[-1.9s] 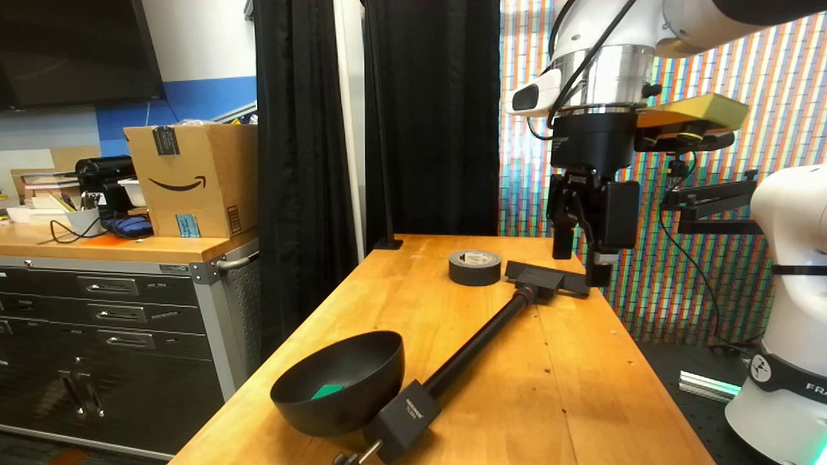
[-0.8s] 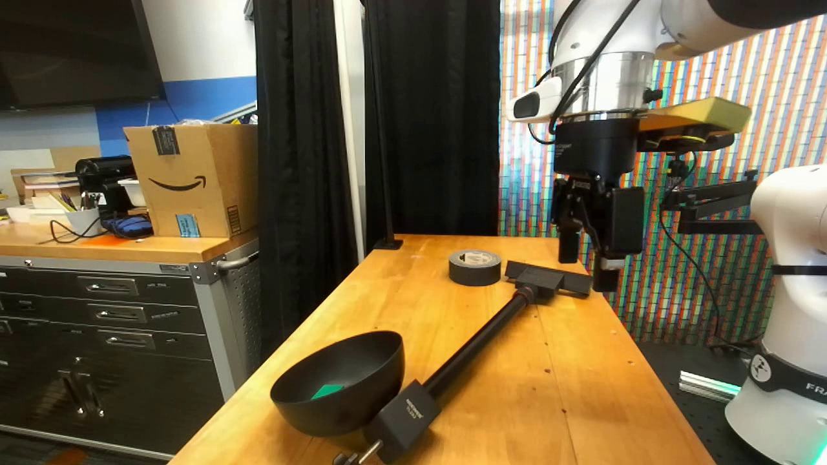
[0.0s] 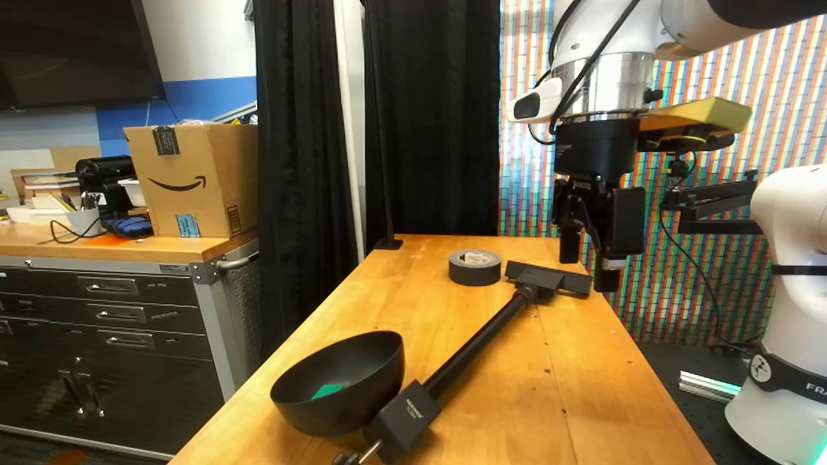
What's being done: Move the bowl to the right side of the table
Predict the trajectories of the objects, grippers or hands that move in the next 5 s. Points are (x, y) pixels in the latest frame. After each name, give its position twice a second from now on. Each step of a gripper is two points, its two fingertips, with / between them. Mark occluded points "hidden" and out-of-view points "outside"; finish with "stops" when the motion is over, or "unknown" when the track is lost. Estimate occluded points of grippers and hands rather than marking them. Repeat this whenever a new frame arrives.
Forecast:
gripper: (568, 262)/(602, 289) (568, 262)/(603, 289) (568, 263)/(604, 291) (558, 267)/(590, 295) (501, 250)/(524, 276) (431, 235)/(446, 260) (385, 250)/(401, 276) (364, 293)/(383, 327) (367, 313)/(386, 348) (375, 338)/(396, 376) (380, 357)/(405, 398)

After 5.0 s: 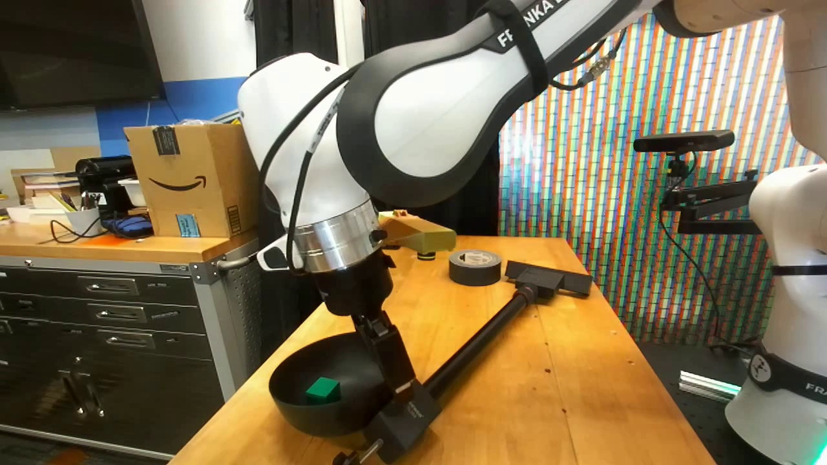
black bowl: (336, 385) (346, 372) (363, 358) (387, 335) (414, 310) (438, 287) stops
green block: (323, 391) (333, 378) (352, 369) (377, 347) (403, 319) (428, 293) stops
gripper: (380, 357)/(405, 398) (389, 380)/(402, 401) (389, 377)/(390, 380) (398, 355)/(399, 357) (433, 312)/(434, 314) (445, 297)/(446, 298) (442, 296)/(442, 297) (441, 301)/(442, 304) stops

